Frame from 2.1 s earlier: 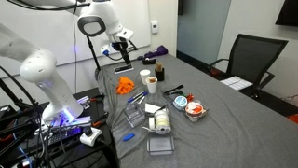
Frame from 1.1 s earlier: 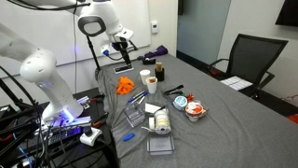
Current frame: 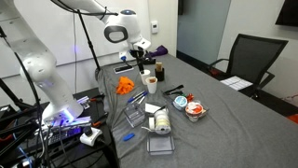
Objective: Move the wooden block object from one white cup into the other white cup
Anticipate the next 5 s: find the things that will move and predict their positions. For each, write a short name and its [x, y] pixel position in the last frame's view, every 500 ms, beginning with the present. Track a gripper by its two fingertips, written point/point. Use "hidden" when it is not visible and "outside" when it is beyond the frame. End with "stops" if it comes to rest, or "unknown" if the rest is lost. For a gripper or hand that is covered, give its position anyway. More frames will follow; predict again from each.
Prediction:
wooden block: [152, 85] [152, 85] [152, 85] [152, 85] [152, 85] [152, 85] [153, 84] [153, 81] [150, 73] [146, 69] [144, 67]
gripper: [143, 73]/[141, 66] [148, 77]/[145, 69] [153, 78]/[151, 71] [154, 81]/[152, 73] [154, 83]/[151, 77] [153, 83]/[152, 80] [153, 82]/[152, 80] [153, 77]/[152, 75] [149, 69]/[148, 67] [146, 64]/[145, 62] [142, 61]/[141, 59]

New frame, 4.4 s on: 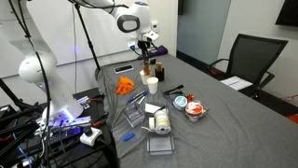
wooden block: [147, 69] [144, 67] [142, 65] [144, 68] [145, 70] [146, 72] [146, 73] [146, 74] [146, 75] stops
gripper: [146, 65]/[146, 63] [143, 61]/[142, 59] [141, 61]/[141, 59] [144, 64]/[144, 62] [145, 66]/[145, 64] [145, 68]/[145, 66] [146, 70]/[146, 68] [146, 71]/[146, 68] [146, 72]/[146, 70] stops

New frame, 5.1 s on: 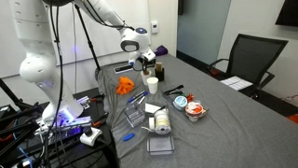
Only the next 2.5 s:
gripper: [146, 73]/[145, 71] [146, 74]/[145, 71] [145, 75]/[145, 70] [146, 75]/[145, 68] [147, 72]/[145, 65] [146, 68]/[144, 61]

